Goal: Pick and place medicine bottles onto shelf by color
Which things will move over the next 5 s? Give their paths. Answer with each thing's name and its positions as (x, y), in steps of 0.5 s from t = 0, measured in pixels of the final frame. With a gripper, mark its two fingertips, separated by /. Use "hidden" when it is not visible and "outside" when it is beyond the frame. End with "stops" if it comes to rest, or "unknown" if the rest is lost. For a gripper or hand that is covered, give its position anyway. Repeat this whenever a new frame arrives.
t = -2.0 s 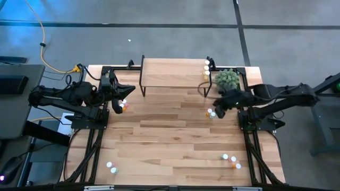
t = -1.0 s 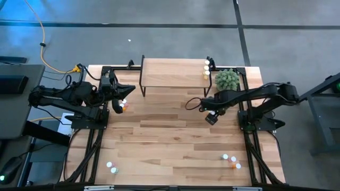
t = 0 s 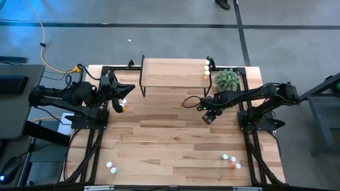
green medicine bottle: hidden hidden (210, 110) (201, 101) hidden hidden hidden hidden (197, 65) stops
robot's right gripper: (210, 116)/(214, 112) (212, 116)/(214, 113) (215, 116)/(217, 113) (200, 93)/(202, 89) (193, 78)/(196, 75) (197, 66)/(200, 64) (197, 65)/(200, 63) (197, 64)/(201, 62) (195, 64)/(200, 62) (193, 69)/(198, 65) (194, 99)/(195, 94)

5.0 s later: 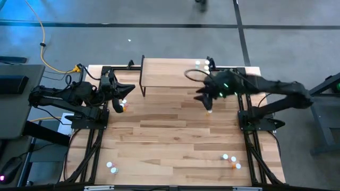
robot's left gripper: (135, 86)/(135, 86) (135, 85)/(135, 85) (135, 85)/(135, 85) (135, 85)/(135, 85) (135, 93)/(135, 93) (130, 99)/(130, 99) stops
robot's right gripper: (194, 97)/(196, 92) (194, 104)/(194, 98) (194, 104)/(194, 98) (194, 103)/(194, 98) (194, 102)/(194, 102) (194, 102)/(194, 102) (194, 101)/(194, 100) (196, 107)/(197, 98) (221, 139)/(227, 131) (223, 159)/(231, 152) (222, 159)/(228, 155)

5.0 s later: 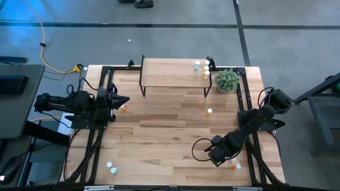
green medicine bottle: hidden hidden (194, 119) hidden hidden (199, 71) (199, 71) (195, 75) (187, 85) (178, 96) (173, 102)
robot's left gripper: (130, 99)/(130, 99) (130, 99)/(130, 99) (130, 99)/(130, 99) (130, 99)/(130, 99) (130, 98)/(130, 98) (130, 98)/(130, 98) (130, 98)/(130, 98) (130, 98)/(130, 98) (132, 97)/(132, 97) (158, 95)/(158, 95) (169, 103)/(169, 103)
robot's right gripper: (222, 159)/(227, 155) (224, 159)/(227, 156) (197, 121)/(199, 117) (197, 78)/(200, 75) (198, 74)/(201, 72) (197, 71)/(201, 71) (197, 72)/(200, 71) (197, 72)/(201, 72) (196, 81)/(199, 79) (181, 105)/(182, 101) (176, 106)/(177, 102)

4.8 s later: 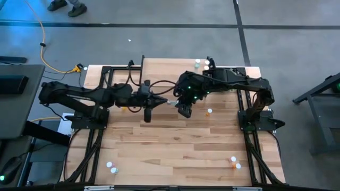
green medicine bottle: (173, 102) (173, 102) (173, 103) (172, 103) (172, 103) hidden hidden (199, 69) stops
robot's left gripper: (168, 100)/(168, 100) (168, 103)/(168, 103) (169, 108)/(169, 108) (167, 101)/(167, 101) (168, 105)/(168, 105) (153, 91)/(153, 91) stops
robot's right gripper: (176, 106)/(177, 102) (175, 106)/(176, 102) (173, 105)/(174, 102) (174, 106)/(175, 102) (173, 105)/(174, 101) (191, 78)/(194, 75) (196, 70)/(200, 69) (197, 69)/(201, 68) (196, 69)/(200, 68) stops

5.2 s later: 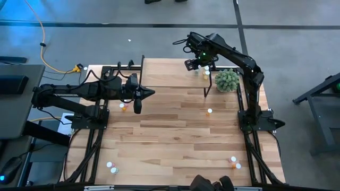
robot's left gripper: (155, 92)/(155, 92) (154, 93)/(154, 93) (144, 97)/(144, 97) (143, 99)/(143, 99) (143, 99)/(143, 99) (143, 99)/(143, 99) (144, 98)/(144, 104) (143, 119)/(138, 131) (121, 163)/(112, 172) (120, 168)/(113, 177) (117, 166)/(111, 173)
robot's right gripper: (195, 69)/(201, 67) (195, 76)/(200, 71) (186, 105)/(187, 99) (188, 107)/(188, 100) (188, 107)/(188, 100) (188, 105)/(188, 105) stops

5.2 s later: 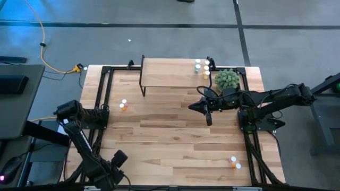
green medicine bottle: hidden hidden hidden hidden (160, 94) (165, 89) (171, 90) (173, 94) stops
robot's left gripper: (117, 167)/(112, 173) (116, 170)/(113, 174) (117, 169)/(114, 173) (136, 141)/(134, 145) (156, 93)/(157, 98) (161, 84)/(161, 89) (168, 86)/(169, 91) (173, 93)/(173, 98) (172, 95)/(172, 100) stops
robot's right gripper: (188, 107)/(188, 107) (189, 108)/(189, 108) (189, 108)/(189, 108) (189, 108)/(189, 108) (186, 103)/(186, 103) (182, 99)/(183, 92) (187, 94)/(191, 82) (181, 103)/(183, 92) (173, 105)/(175, 95) (171, 103)/(172, 96) (171, 101)/(172, 97)

